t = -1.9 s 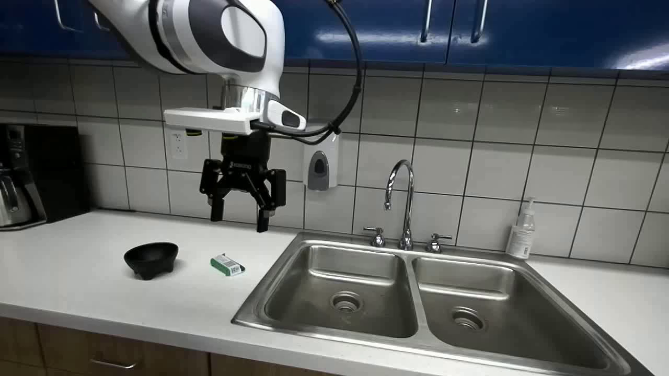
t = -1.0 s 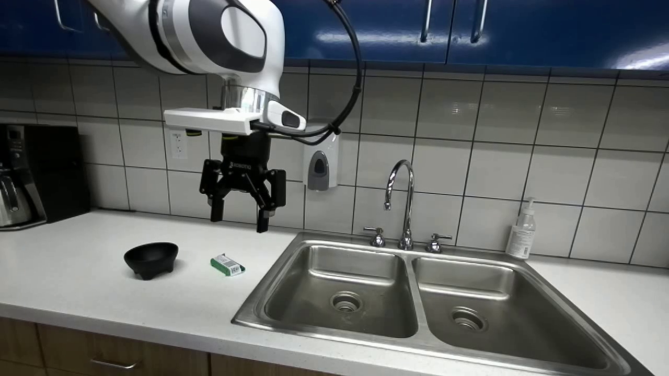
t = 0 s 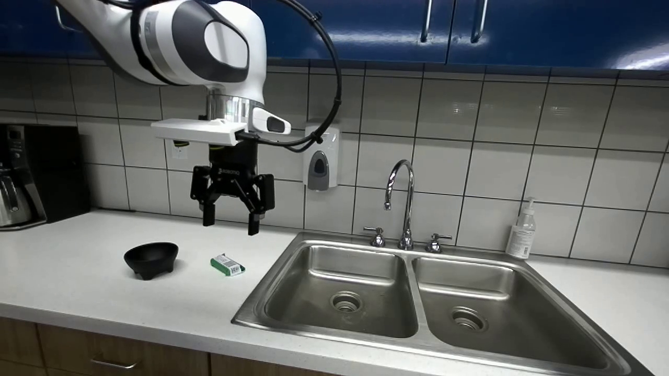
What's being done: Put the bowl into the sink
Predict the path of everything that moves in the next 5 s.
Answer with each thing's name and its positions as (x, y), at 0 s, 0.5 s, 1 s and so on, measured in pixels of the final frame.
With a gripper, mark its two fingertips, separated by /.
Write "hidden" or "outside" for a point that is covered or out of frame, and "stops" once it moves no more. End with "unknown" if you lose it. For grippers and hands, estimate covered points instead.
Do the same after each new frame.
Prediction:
gripper: (254, 234)/(211, 227) (233, 232)/(192, 228) (206, 231)/(170, 227) (164, 238)/(133, 230) (139, 242)/(113, 232) (142, 242)/(120, 231) (152, 244)/(132, 234) (159, 252)/(141, 242) (167, 260)/(150, 250) (171, 263)/(154, 254) (166, 269)/(157, 263)

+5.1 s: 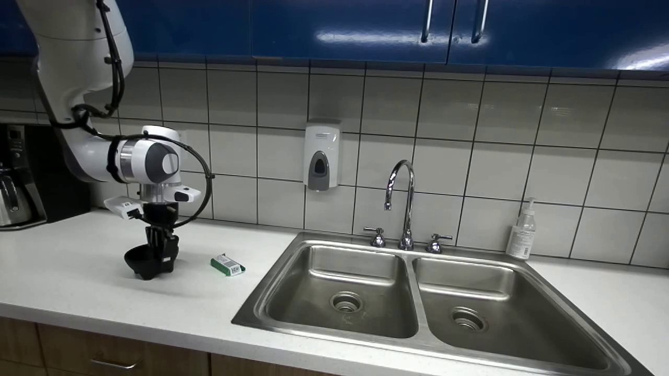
black bowl: (152, 260) (152, 257) (153, 253) (170, 237) (210, 233) (250, 235) (281, 244) (308, 260) (321, 279) (322, 297) (318, 310)
gripper: (164, 269)/(158, 265) (163, 261)/(162, 260) (163, 256)/(162, 255) (179, 241)/(178, 239) (220, 238)/(219, 237) (261, 242)/(259, 241) (291, 252)/(289, 251) (318, 270)/(317, 268) (332, 289)/(331, 287) (331, 309)/(330, 308) (327, 322)/(326, 321)

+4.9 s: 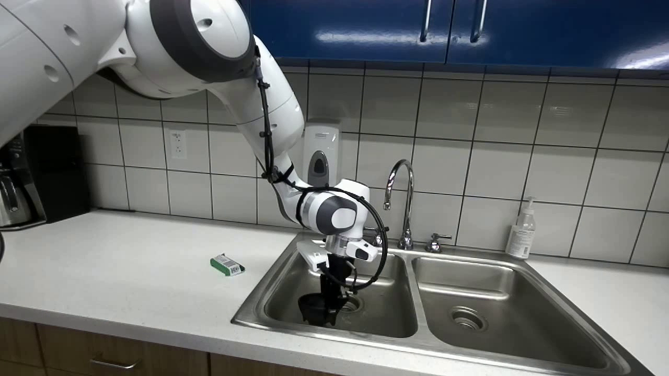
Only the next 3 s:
gripper: (328, 321)/(326, 319) (325, 325)/(324, 323) (326, 332)/(319, 321) (333, 326)/(320, 307) (339, 301)/(325, 283) (329, 279)/(311, 261) (297, 262)/(272, 245)

